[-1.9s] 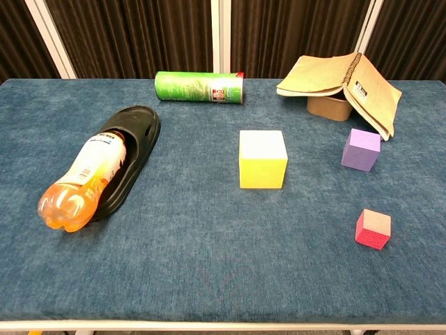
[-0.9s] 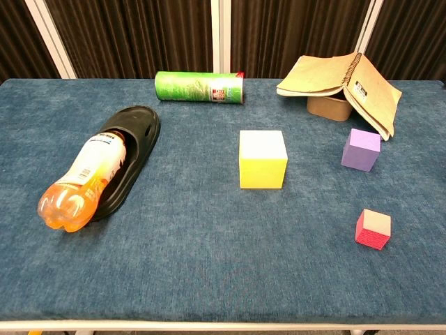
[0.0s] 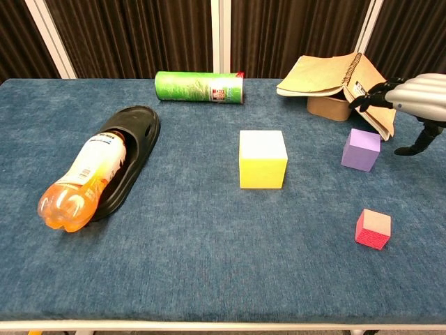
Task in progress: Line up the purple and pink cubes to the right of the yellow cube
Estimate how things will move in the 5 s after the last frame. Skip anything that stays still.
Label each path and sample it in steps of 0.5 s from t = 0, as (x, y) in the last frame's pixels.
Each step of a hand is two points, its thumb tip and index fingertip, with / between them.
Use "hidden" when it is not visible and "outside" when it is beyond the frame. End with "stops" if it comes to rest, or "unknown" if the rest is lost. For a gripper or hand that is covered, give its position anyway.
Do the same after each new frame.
purple cube: (361, 150) (353, 149) (341, 146) (332, 151) (315, 153) (300, 154) (295, 156) (295, 156) (296, 159) (297, 163) (297, 164)
five-fingered robot hand: (396, 151)/(361, 110) (372, 152)/(338, 128) (355, 153)/(329, 131) (345, 160)/(325, 134) (326, 166)/(305, 134) (322, 165)/(297, 120) (332, 160)/(303, 112) (321, 177)/(293, 136) (319, 184)/(291, 140) (321, 191)/(294, 144) (330, 180)/(300, 135)

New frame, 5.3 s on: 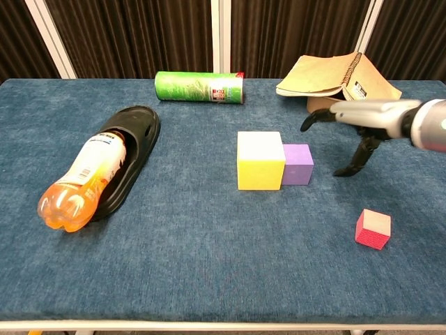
pink cube: (373, 229) (373, 229) (373, 229) (373, 219) (370, 193) (352, 165) (327, 162) (323, 165) (323, 165) (322, 166) (319, 167)
five-fingered robot hand: (334, 174)/(302, 130) (388, 198)/(347, 161) (405, 227)/(360, 197) (392, 221)/(356, 196) (383, 197)/(363, 177) (361, 170)/(349, 150) (335, 167)/(322, 143) (336, 168)/(316, 131) (355, 161)/(331, 114) (335, 165)/(310, 119) (333, 169)/(306, 123)

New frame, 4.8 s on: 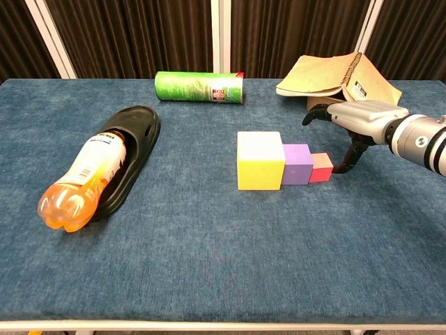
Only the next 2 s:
purple cube: (297, 165) (297, 165) (284, 163) (279, 164) (279, 164)
pink cube: (319, 167) (319, 167) (307, 165) (302, 167) (302, 167)
yellow cube: (261, 161) (261, 161) (249, 161) (242, 161) (242, 161)
five-fingered robot hand: (332, 170)/(304, 124) (336, 167)/(311, 121) (318, 165)/(289, 121) (316, 165)/(289, 120) (419, 133)/(392, 68)

